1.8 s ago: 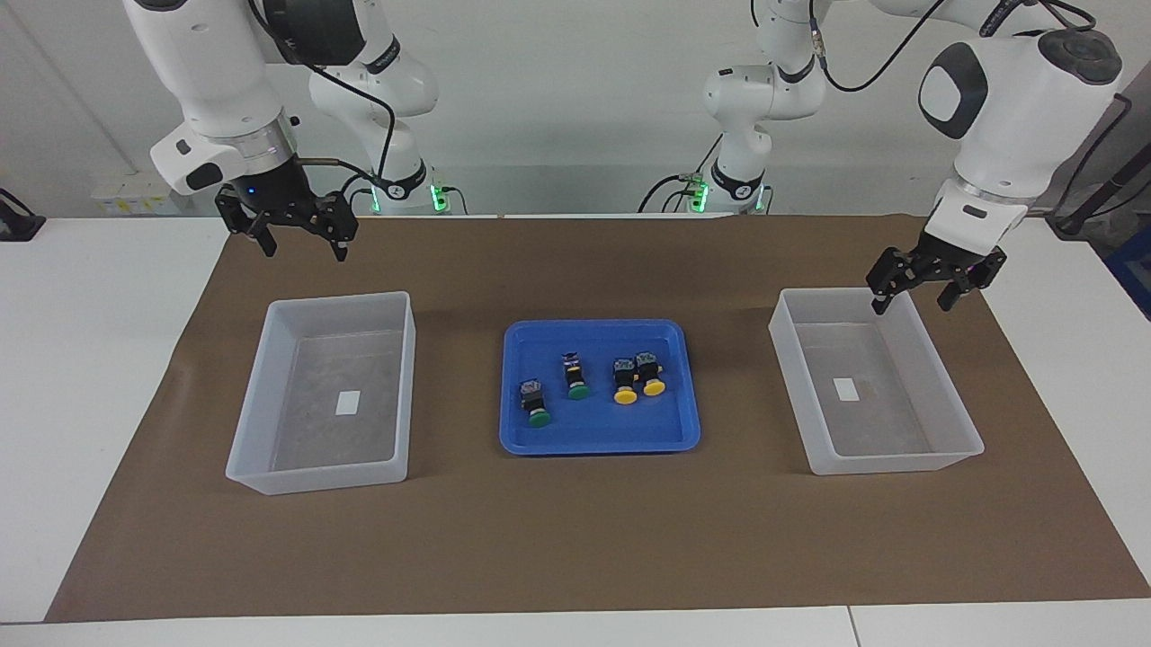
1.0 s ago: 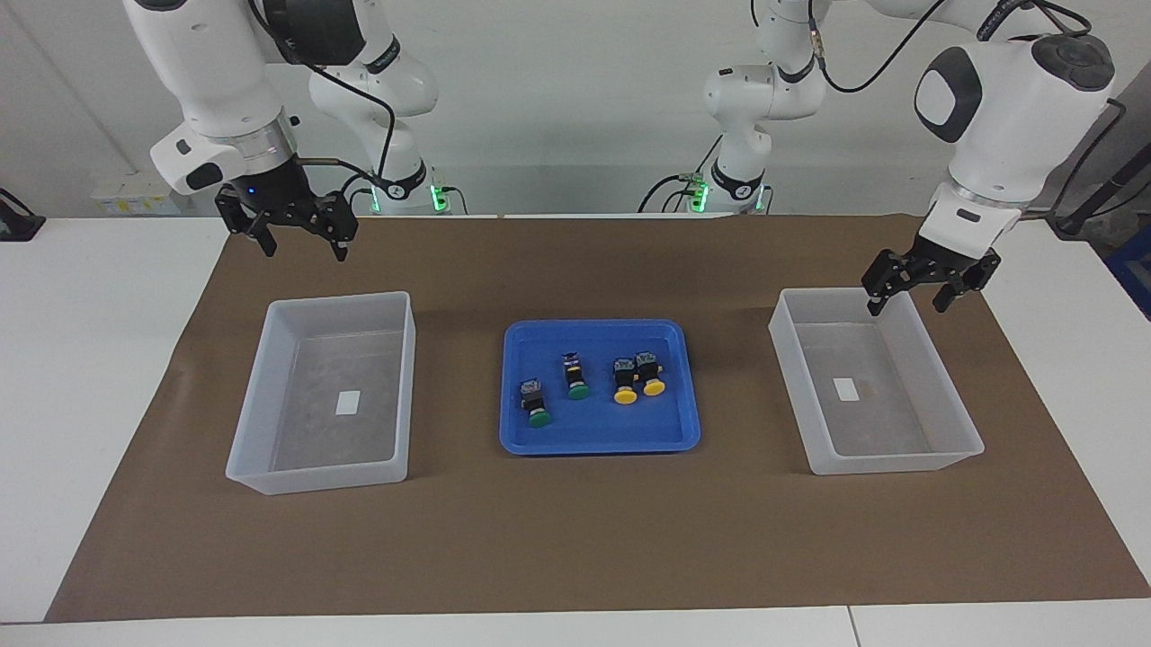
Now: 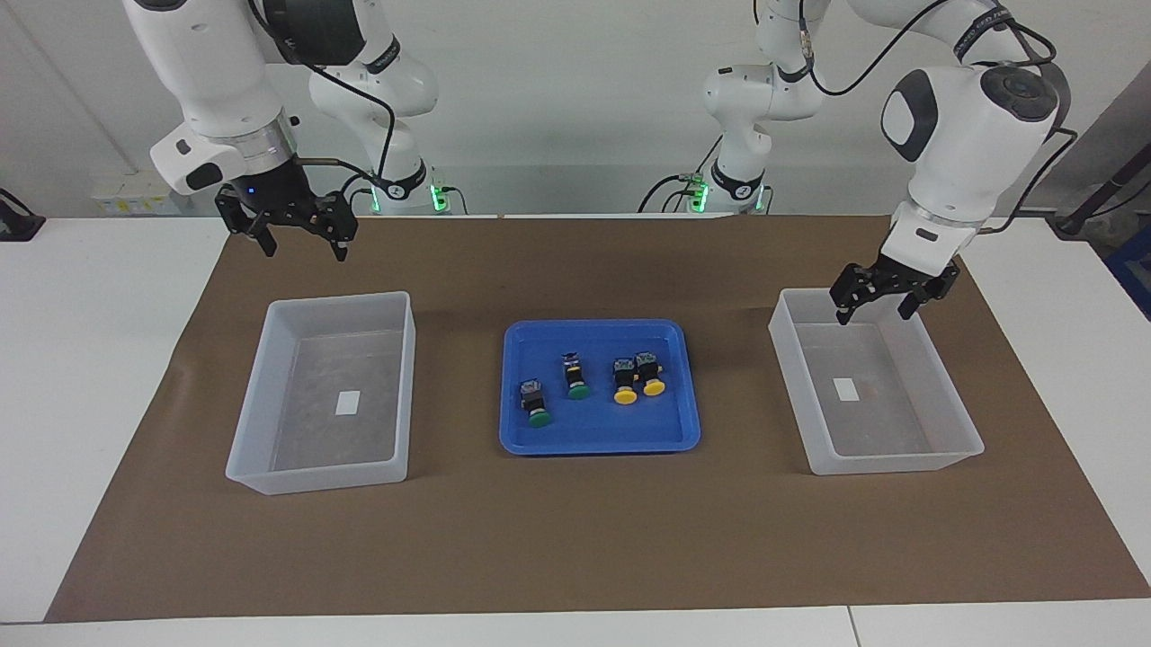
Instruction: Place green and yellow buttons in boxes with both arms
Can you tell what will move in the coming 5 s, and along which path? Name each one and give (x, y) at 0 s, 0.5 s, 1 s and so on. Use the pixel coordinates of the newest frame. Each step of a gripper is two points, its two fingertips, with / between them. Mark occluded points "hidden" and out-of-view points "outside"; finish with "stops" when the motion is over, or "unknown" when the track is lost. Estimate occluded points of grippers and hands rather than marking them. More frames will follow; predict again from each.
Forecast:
robot's left gripper: (846, 320)/(903, 315) (839, 320)/(896, 315) (834, 322)/(890, 316) (819, 329)/(873, 323) (796, 339)/(852, 334) (724, 348)/(780, 345) (675, 382)/(727, 377) (661, 392)/(711, 386) (657, 390)/(706, 384) (640, 388)/(688, 384) (636, 389)/(678, 386)
robot's right gripper: (274, 251)/(340, 256) (274, 251)/(340, 256) (274, 251)/(340, 256) (274, 251)/(340, 256) (274, 251)/(340, 256) (274, 251)/(340, 256) (274, 251)/(340, 256) (274, 251)/(340, 256) (294, 266)/(361, 268) (395, 320)/(458, 317) (471, 371)/(529, 368)

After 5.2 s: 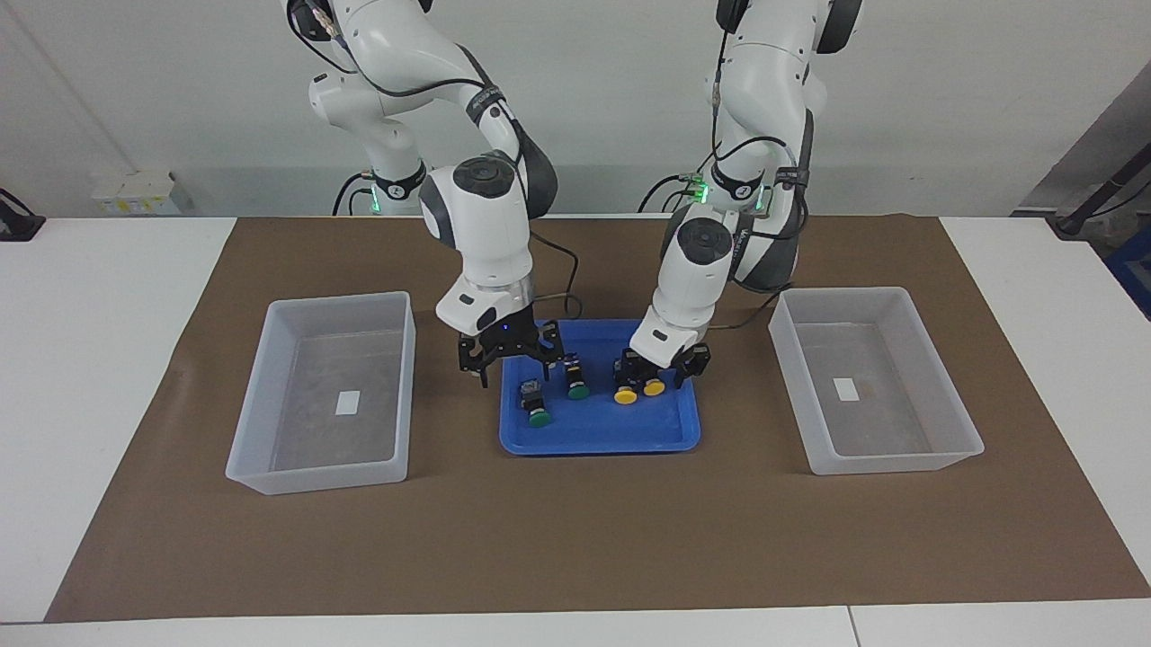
green push button: (534, 403) (534, 403) (534, 403) (538, 403) (540, 403) (471, 378) (398, 357) (305, 348) (299, 361) (300, 424) (301, 446)
yellow push button: (649, 374) (649, 374) (649, 374) (650, 375) (651, 376) (713, 377) (778, 379) (869, 377) (872, 378) (848, 387) (838, 395)
robot's left gripper: (636, 390)/(675, 387) (635, 390)/(670, 388) (639, 392)/(666, 390) (642, 392)/(663, 390) (650, 394)/(672, 392) (709, 393)/(731, 389) (817, 392)/(841, 390) (868, 390)/(891, 389) (844, 399)/(866, 399) (836, 401)/(860, 401) (830, 399)/(875, 400)
robot's right gripper: (486, 384)/(542, 378) (501, 400)/(552, 391) (513, 406)/(561, 396) (519, 407)/(551, 400) (518, 406)/(540, 401) (432, 371)/(458, 371) (328, 344)/(355, 343) (285, 348)/(313, 347) (286, 407)/(312, 407) (284, 429)/(309, 430) (289, 442)/(312, 443)

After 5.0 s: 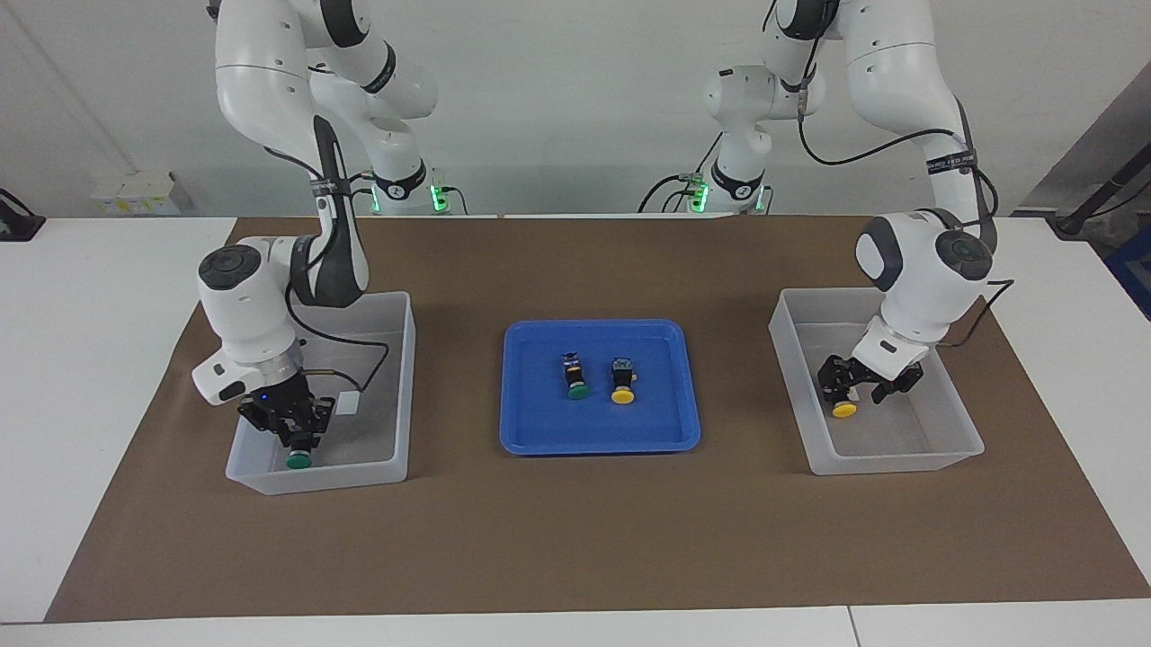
green push button: (575, 376) (575, 376) (575, 376) (575, 376) (575, 376) (575, 376) (575, 376) (575, 376) (575, 376) (535, 370) (450, 360)
robot's left gripper: (829, 398)/(874, 400) (860, 386)/(909, 388) (823, 375)/(872, 378) (727, 371)/(775, 372) (672, 382)/(716, 380) (643, 392)/(683, 388) (634, 399)/(671, 392) (610, 404)/(645, 396) (606, 402)/(640, 394) (597, 396)/(630, 388) (602, 397)/(626, 390)
robot's right gripper: (288, 442)/(312, 443) (274, 444)/(316, 446) (292, 412)/(354, 410) (401, 366)/(460, 358) (468, 350)/(523, 337) (514, 366)/(565, 352) (537, 372)/(584, 357) (552, 378)/(591, 363) (549, 381)/(564, 376) (484, 360)/(502, 356) (375, 356)/(394, 355)

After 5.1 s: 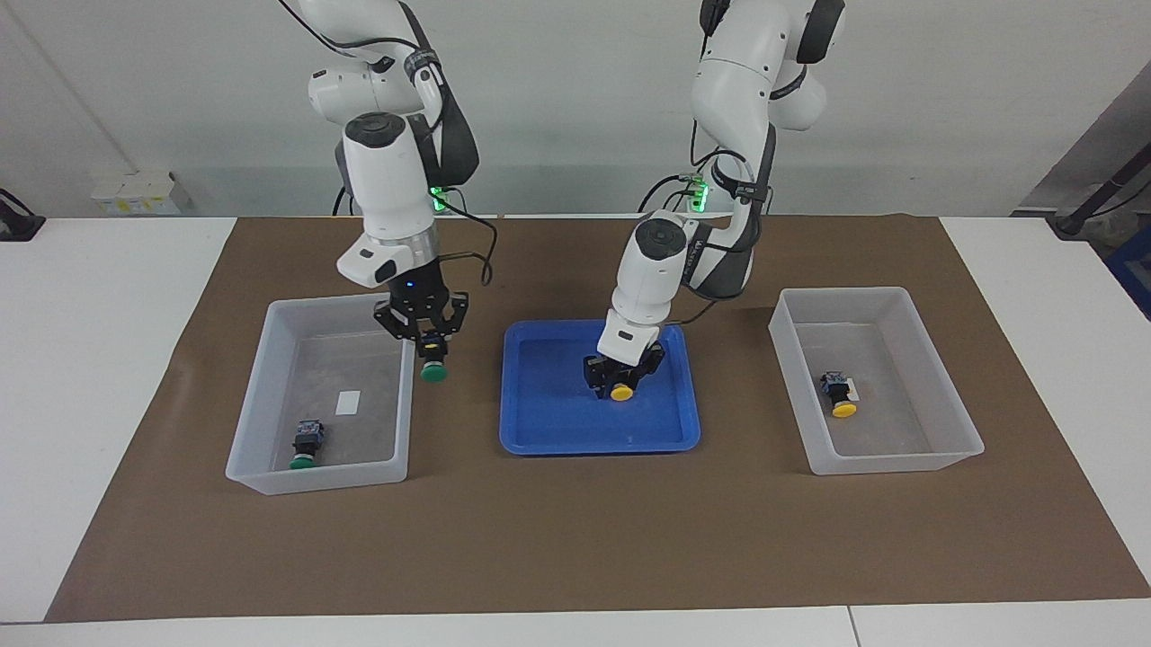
green push button: (432, 358) (377, 385) (345, 416) (339, 436) (336, 445) stops
yellow push button: (619, 379) (619, 380) (627, 383) (688, 383) (787, 379) (868, 376) (921, 370) (898, 375) (877, 379) (872, 379) (859, 383)
robot's left gripper: (602, 396)/(625, 391) (607, 396)/(622, 392) (614, 399)/(629, 394) (661, 406)/(676, 400) (772, 390)/(789, 386) (859, 385)/(877, 383) (912, 379)/(931, 379) (891, 385)/(908, 385) (868, 388)/(885, 389) (857, 389)/(874, 390) (854, 391)/(880, 392)
robot's right gripper: (361, 358)/(380, 357) (341, 384)/(361, 383) (335, 414)/(353, 413) (337, 439)/(356, 438) (332, 443)/(368, 440) (309, 435)/(364, 432) (284, 366)/(346, 367) (267, 292)/(332, 294) (266, 270)/(332, 272) stops

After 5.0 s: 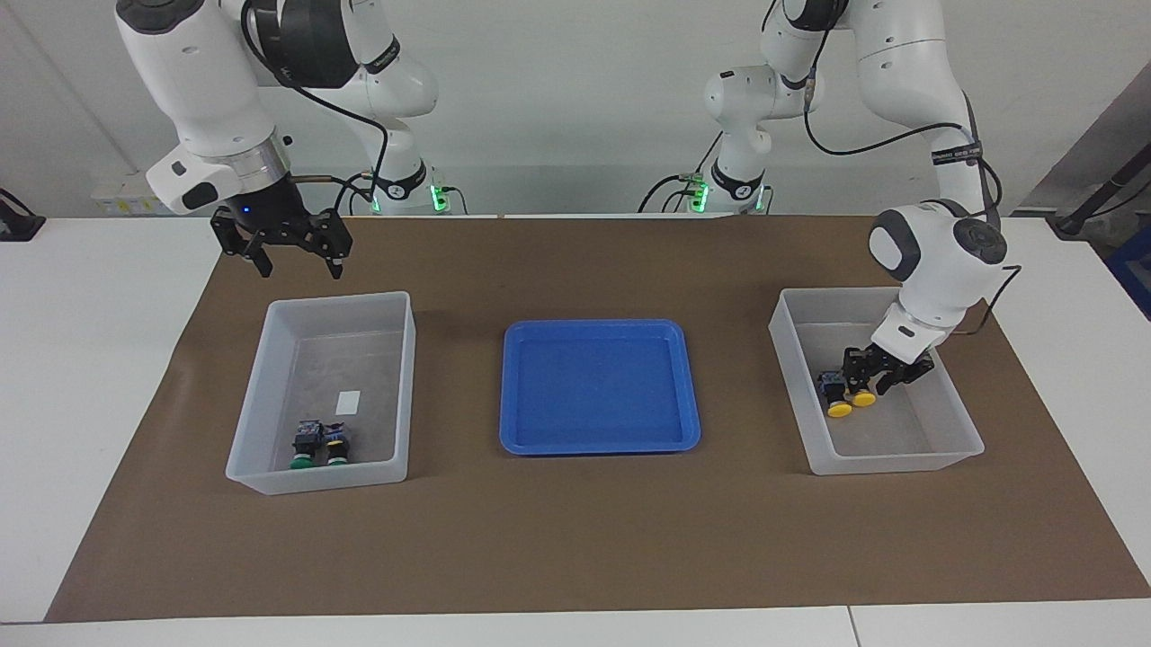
robot's left gripper: (855, 391)/(882, 392) (881, 369)/(926, 374) (871, 311)/(931, 319) (872, 292)/(939, 301) (864, 290)/(929, 299) stops

